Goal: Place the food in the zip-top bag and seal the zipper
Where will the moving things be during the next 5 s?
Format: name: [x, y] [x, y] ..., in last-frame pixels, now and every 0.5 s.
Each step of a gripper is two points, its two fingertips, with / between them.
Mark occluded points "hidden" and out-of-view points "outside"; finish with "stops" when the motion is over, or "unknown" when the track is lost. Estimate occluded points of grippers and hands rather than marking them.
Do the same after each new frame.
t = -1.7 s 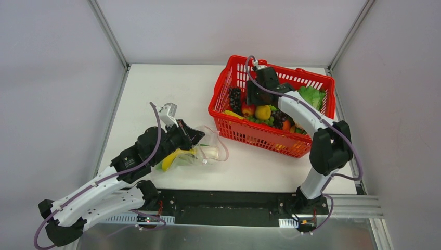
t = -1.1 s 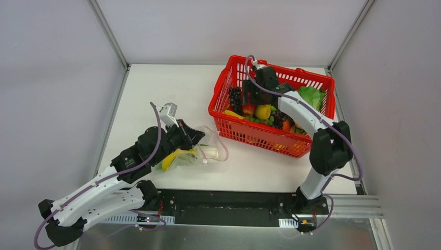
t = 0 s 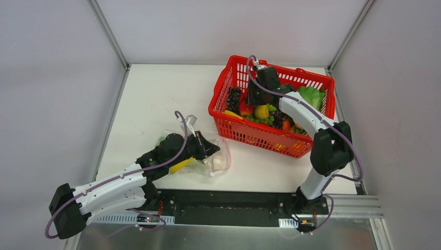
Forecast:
red apple: [249, 98] [249, 98] [249, 98] [249, 98] [252, 91] [252, 90] [233, 123] [213, 143] [202, 139] [195, 137] [195, 137]
yellow banana bunch: [179, 164] [176, 159] [174, 158] [173, 158] [173, 158] [174, 157] [176, 156] [180, 156] [179, 156] [176, 156] [174, 155]
white vegetable with green leaves: [211, 163] [205, 156] stops
robot's left gripper: [220, 147]/[220, 147] [207, 139]/[207, 139] [199, 135]/[199, 135] [200, 136]/[200, 136] [200, 136]/[200, 136] [200, 136]/[200, 136] [201, 133]/[201, 133] [203, 132]/[203, 132] [198, 130]/[198, 130] [188, 128]/[188, 128] [193, 130]/[193, 130]
robot's right gripper: [246, 102]/[251, 102] [246, 102]/[251, 102] [244, 99]/[252, 99] [245, 93]/[260, 96] [248, 94]/[257, 96] [252, 87]/[261, 88] [232, 134]/[235, 128] [214, 153]/[220, 146] [206, 140]/[218, 130] [231, 115]/[247, 108] [264, 99]/[281, 102]

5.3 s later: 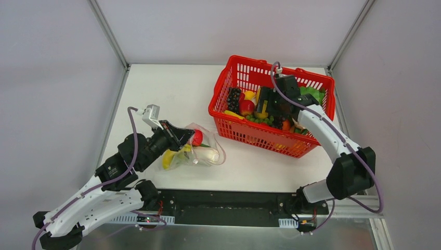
yellow-green mango: [261, 112] [261, 112] [263, 105] [253, 100] [229, 123] [206, 145] [200, 146] [193, 146] stops
robot's right gripper: [256, 110]/[272, 113] [256, 112]/[264, 113] [258, 105]/[267, 106] [253, 102]/[259, 101] [221, 144]/[224, 138] [207, 151]/[212, 145] [202, 151]/[210, 141] [221, 121]/[233, 112] [251, 101]/[266, 103] [252, 108]/[268, 111] [239, 111]/[253, 113]

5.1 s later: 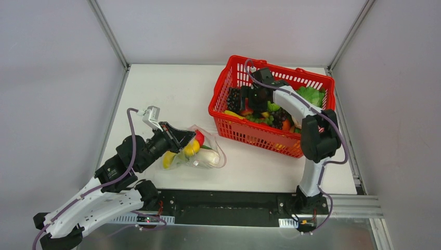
clear zip-top bag: [194, 148] [193, 149] [193, 149] [193, 149] [193, 149] [196, 148] [199, 147] [199, 148] [198, 147] [197, 145] [196, 140]
red apple: [197, 137] [197, 138] [196, 138] [197, 138] [197, 138] [199, 136] [202, 132] hidden [206, 140] [204, 139] hidden
large dark red fruit: [247, 107] [249, 101] [252, 94] [233, 119] [216, 144] [208, 139] [207, 134] [205, 136] [203, 136] [197, 133] [190, 130]
yellow banana bunch: [173, 157] [173, 156] [172, 156] [172, 155] [172, 155] [177, 158] [182, 161] [181, 161] [178, 159] [180, 161] [188, 164]
white vegetable with green leaves: [205, 157] [205, 157] [205, 157] [205, 157] [205, 157] [207, 155] [211, 153] [213, 154] [214, 153] [210, 148] [204, 141]
robot's left gripper: [195, 132]/[195, 132] [195, 132]/[195, 132] [196, 132]/[196, 132] [197, 132]/[197, 132] [198, 131]/[198, 131] [198, 131]/[198, 131] [196, 128]/[196, 128] [193, 126]/[193, 126] [193, 127]/[193, 127] [178, 129]/[178, 129] [184, 135]/[185, 135]
robot's right gripper: [239, 111]/[252, 112] [243, 103]/[256, 104] [246, 96]/[258, 98] [229, 126]/[234, 119] [214, 158]/[219, 149] [202, 148]/[213, 137] [200, 138]/[216, 124] [213, 134]/[228, 121] [225, 148]/[233, 145] [217, 132]/[217, 132] [210, 117]/[210, 117]

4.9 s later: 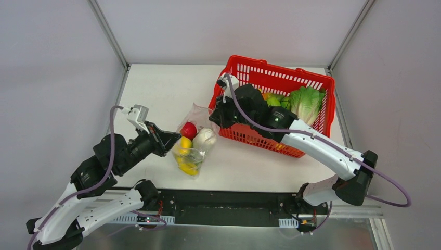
clear zip-top bag: [196, 140] [203, 136] [226, 145] [225, 154] [226, 157] [225, 156] [223, 154] [220, 150] [217, 149] stops
red apple: hidden hidden [213, 142] [210, 154] [210, 158] [209, 157] [206, 156] [205, 150] [205, 148] stops
yellow-green mango: [183, 145] [191, 139] [223, 159] [223, 170] [224, 172] [223, 171] [221, 169] [216, 164] [212, 162] stops
large dark red fruit: [189, 131] [198, 125] [209, 142] [207, 154] [207, 157] [205, 157] [203, 155] [202, 150] stops
yellow banana bunch: [187, 164] [196, 160] [230, 161] [229, 171] [229, 174] [228, 173] [227, 171] stops
white vegetable with green leaves: [203, 142] [213, 137] [234, 144] [233, 152] [233, 155] [233, 153] [232, 151] [230, 148] [228, 148] stops
green cucumber: hidden hidden [222, 135] [220, 144] [220, 147] [220, 146] [220, 144] [218, 141] [216, 142] stops
robot's left gripper: [181, 134]/[181, 134] [166, 127]/[182, 136] [152, 123]/[172, 133] [188, 130]/[201, 149] [202, 133]/[210, 158] [213, 137]/[215, 146] [210, 138]/[210, 138] [200, 133]/[200, 133] [199, 130]/[199, 130] stops
robot's right gripper: [210, 117]/[210, 117] [217, 116]/[217, 116] [221, 126]/[221, 126] [222, 133]/[222, 133] [224, 137]/[224, 137] [223, 136]/[223, 136] [220, 135]/[219, 131] [227, 134]/[231, 117] [244, 132]/[255, 118] [247, 160]/[251, 142] [237, 168]/[241, 152]

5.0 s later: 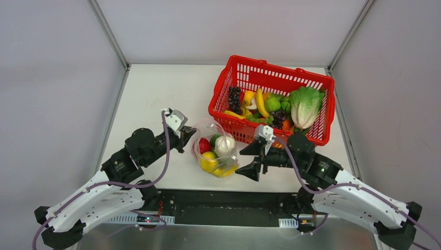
clear zip-top bag: [215, 148] [214, 147] [213, 146] [208, 147] [206, 146] [204, 148] stops
red apple: [204, 146] [204, 145] [203, 144] [194, 154] [194, 153] [193, 147] [191, 154] [188, 160] [186, 166] [191, 171] [192, 171]
yellow-green mango: [209, 162] [209, 160] [208, 158] [205, 159] [201, 161] [196, 158] [195, 156] [193, 154] [191, 153] [194, 156] [196, 155]
large dark red fruit: [200, 148] [200, 147] [199, 147] [192, 155] [191, 155] [188, 151] [187, 154] [185, 157] [184, 160] [188, 162] [189, 162]
yellow banana bunch: [225, 169] [225, 168] [224, 167] [221, 167] [218, 165] [215, 166] [213, 166] [212, 166] [210, 166] [213, 169] [214, 169]
white vegetable with green leaves: [225, 147] [224, 146] [223, 144] [218, 139] [217, 142] [215, 145] [214, 145] [213, 144] [212, 144] [213, 144] [216, 144]
green cucumber: [214, 141] [213, 140] [212, 139] [205, 137] [202, 141] stops
robot's left gripper: [196, 128]/[196, 128] [196, 128]/[196, 128] [191, 127]/[191, 127] [178, 132]/[178, 132] [179, 136]/[179, 136] [179, 132]/[179, 132] [180, 131]/[180, 131] [180, 131]/[180, 131] [166, 134]/[166, 134] [160, 135]/[171, 142] [171, 121]/[187, 138]
robot's right gripper: [235, 171]/[239, 154] [228, 161]/[232, 152] [233, 152]/[233, 152] [238, 138]/[238, 138] [230, 144]/[230, 143] [228, 153]/[228, 150] [229, 153]/[231, 147] [229, 151]/[229, 151] [236, 131]/[236, 131] [232, 131]/[232, 131] [231, 130]/[231, 130]

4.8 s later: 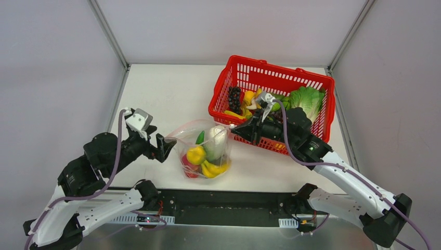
robot's left gripper: [158, 127]/[176, 140] [215, 114]/[222, 135] [234, 119]/[237, 133] [235, 125]/[236, 133] [233, 130]/[234, 132] [229, 131]/[229, 132] [219, 134]/[220, 134] [212, 136]/[212, 137] stops
robot's right gripper: [231, 130]/[231, 130] [231, 132]/[231, 132] [231, 135]/[231, 135] [231, 135]/[231, 135] [231, 134]/[231, 134] [232, 133]/[232, 133] [235, 132]/[235, 132] [232, 139]/[235, 131] [226, 142]/[228, 126] [223, 142]/[223, 136] [224, 137]/[224, 137]

